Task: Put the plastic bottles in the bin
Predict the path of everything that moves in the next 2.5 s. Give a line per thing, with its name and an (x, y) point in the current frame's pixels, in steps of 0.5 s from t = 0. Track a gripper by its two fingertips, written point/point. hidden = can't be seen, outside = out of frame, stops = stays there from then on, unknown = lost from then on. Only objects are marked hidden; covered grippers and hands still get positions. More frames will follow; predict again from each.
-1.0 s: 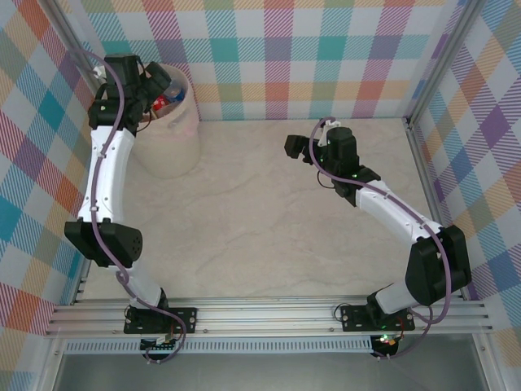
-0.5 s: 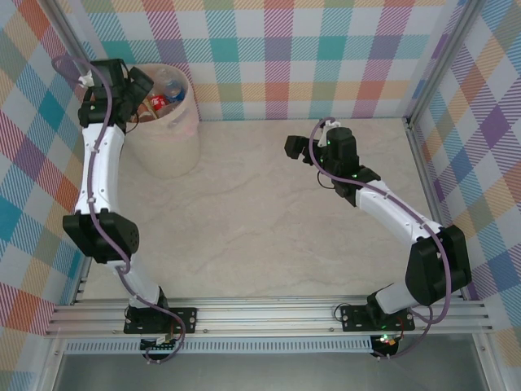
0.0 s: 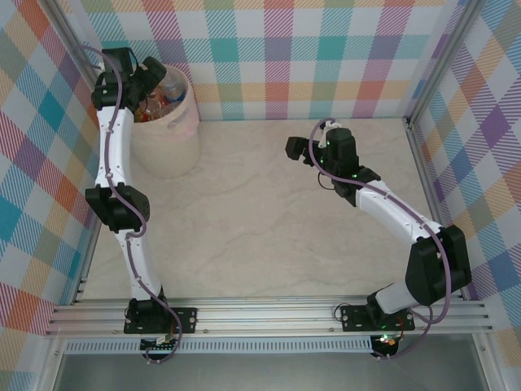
robot's left gripper: (139, 93)/(157, 70) (130, 97)/(152, 75) (142, 118)/(167, 101) (154, 177)/(183, 165) (143, 200)/(171, 189) (159, 194)/(186, 189)
robot's right gripper: (291, 141)/(317, 146) (292, 142)/(318, 146) (308, 145)/(337, 148) (352, 167)/(384, 173) (361, 194)/(390, 200) (351, 191)/(377, 194)

